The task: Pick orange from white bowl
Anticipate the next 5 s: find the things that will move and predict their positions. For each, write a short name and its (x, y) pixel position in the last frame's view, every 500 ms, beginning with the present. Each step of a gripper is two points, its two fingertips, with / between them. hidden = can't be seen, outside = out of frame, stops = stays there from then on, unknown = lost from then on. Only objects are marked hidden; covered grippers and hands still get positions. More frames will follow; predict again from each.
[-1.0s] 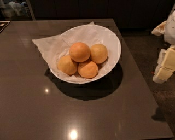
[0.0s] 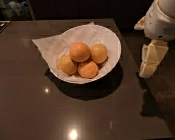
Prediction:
robot gripper: (144, 76)/(143, 68) (138, 73)/(137, 65) (121, 67)/(119, 59) (104, 62)/(102, 54) (97, 63)/(96, 55) (91, 64)/(90, 55) (85, 65)/(85, 55) (83, 64)/(82, 55) (81, 64)/(81, 54) (80, 65)/(80, 54) (79, 63)/(80, 53)

